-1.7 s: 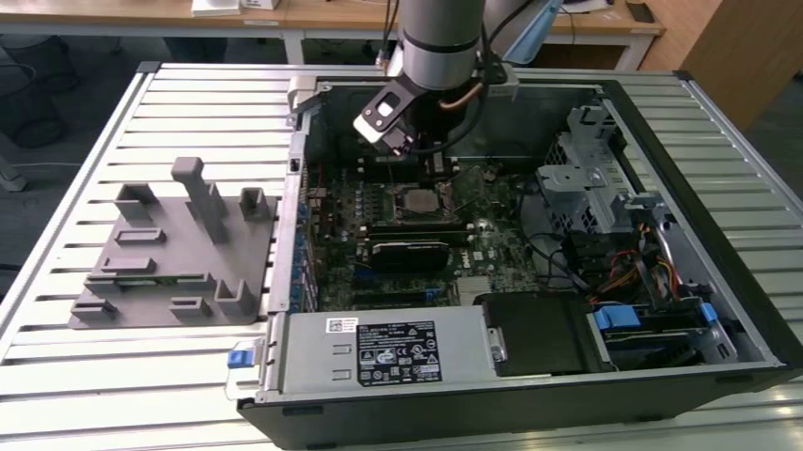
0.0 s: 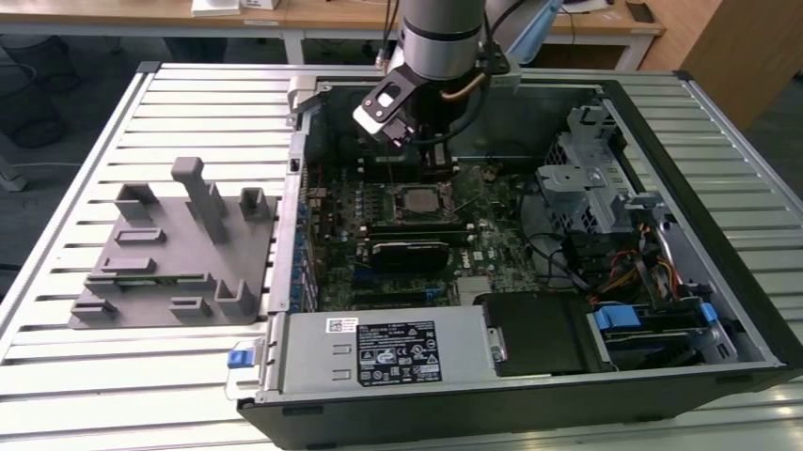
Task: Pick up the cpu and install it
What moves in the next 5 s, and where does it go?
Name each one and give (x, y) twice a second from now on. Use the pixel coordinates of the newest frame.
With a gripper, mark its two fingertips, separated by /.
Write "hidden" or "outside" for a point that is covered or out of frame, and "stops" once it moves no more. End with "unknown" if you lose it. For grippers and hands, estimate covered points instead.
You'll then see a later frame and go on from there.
gripper: (426, 184)/(426, 183) (426, 182)/(426, 182) (426, 180)/(426, 180) (427, 177)/(426, 177) (427, 174)/(427, 173) (427, 175)/(427, 174) (428, 176)/(428, 176) (433, 176)/(433, 175) (434, 170)/(434, 169) (436, 168)/(436, 168) (443, 168)/(443, 168)

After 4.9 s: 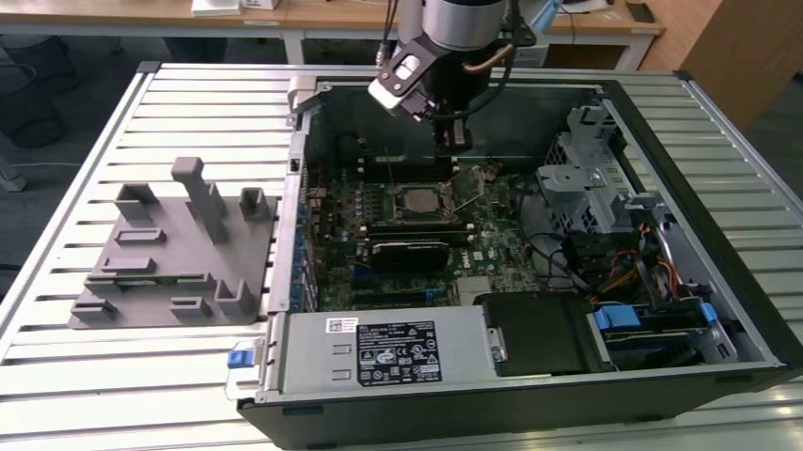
gripper: (442, 168)/(442, 168) (447, 168)/(447, 168) (450, 168)/(450, 168) (453, 168)/(453, 168) (457, 168)/(457, 168) (461, 168)/(460, 168) (464, 168)/(464, 168) (468, 168)/(467, 168) (470, 168)/(470, 168) stops

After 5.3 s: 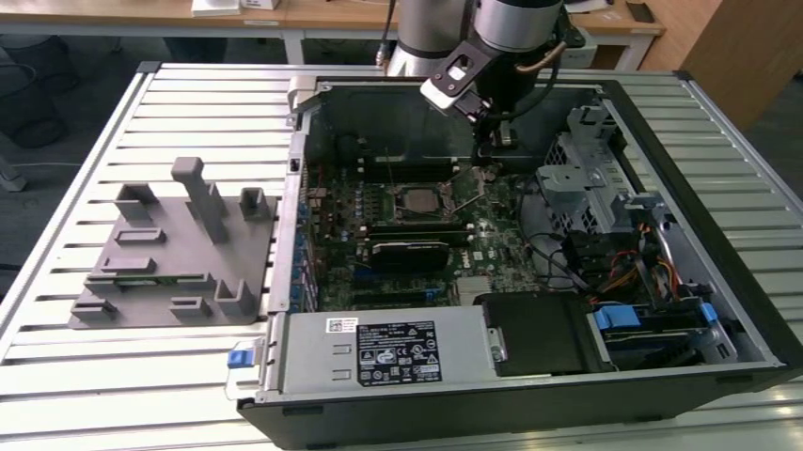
gripper: (478, 168)/(478, 168) (480, 168)/(480, 167) (484, 168)/(484, 167) (489, 168)/(489, 167) (492, 168)/(492, 167) (496, 167)/(496, 167) (500, 167)/(500, 167) (503, 167)/(503, 167) (508, 167)/(508, 167) stops

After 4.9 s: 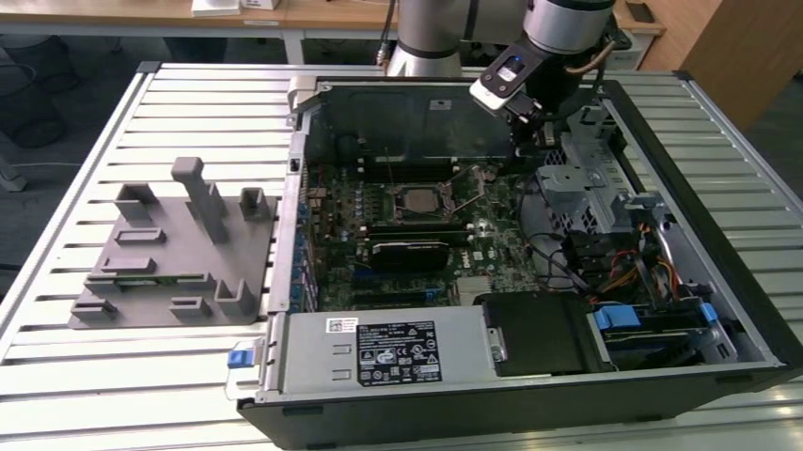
metal CPU socket load plate: (465, 188) (465, 188) (465, 188) (465, 188) (465, 188) (464, 187) (462, 187) (460, 186) (457, 185) (453, 185) (449, 185)
gripper: (513, 168)/(513, 167) (505, 171)/(505, 171) (502, 176)/(502, 175) (501, 179)/(501, 179) (500, 184)/(500, 183) (494, 185)/(494, 185) (488, 185)/(488, 184) (481, 184)/(481, 184) (472, 184)/(472, 183) (466, 184)/(466, 184) (461, 186)/(461, 185)

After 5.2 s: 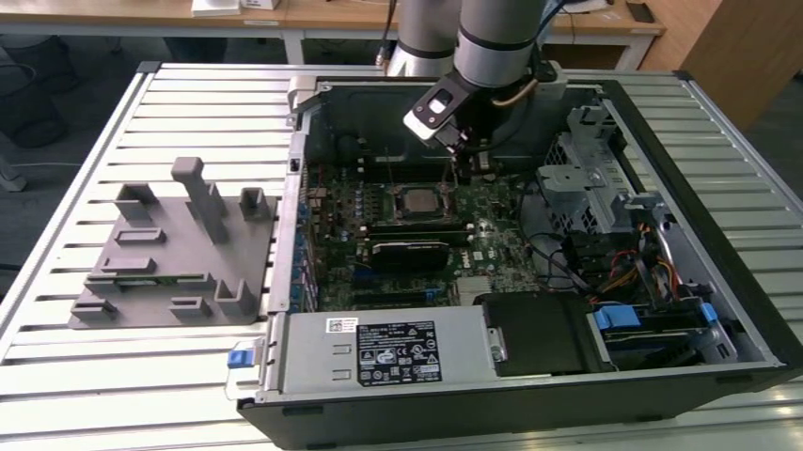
metal CPU socket load plate: (448, 185) (443, 186) (438, 187) (433, 188) (429, 190) (426, 193) (423, 195) (421, 198) stops
gripper: (460, 186)/(459, 186) (454, 188)/(454, 188) (445, 190)/(445, 190) (430, 192)/(430, 192) (419, 194)/(419, 193) (411, 196)/(411, 195) (409, 198)/(409, 198) (406, 200)/(406, 200) stops

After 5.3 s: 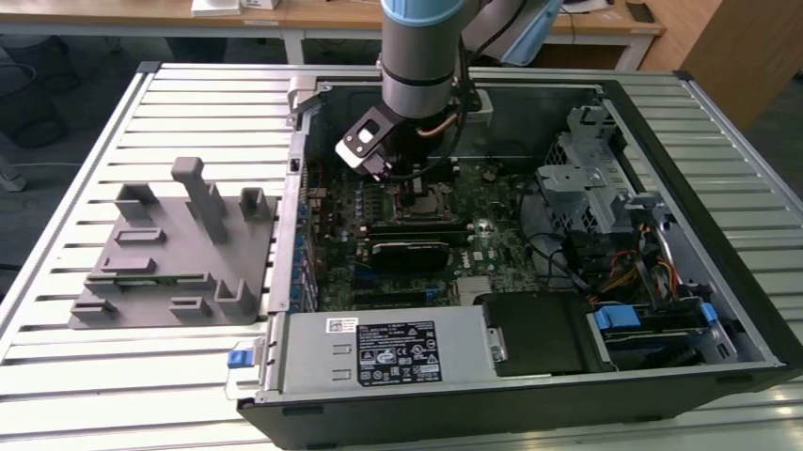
gripper: (407, 205)/(407, 205) (410, 204)/(410, 204) (410, 197)/(410, 197) (413, 197)/(413, 197) (416, 197)/(416, 197) (419, 197)/(419, 197) (421, 197)/(421, 197) stops

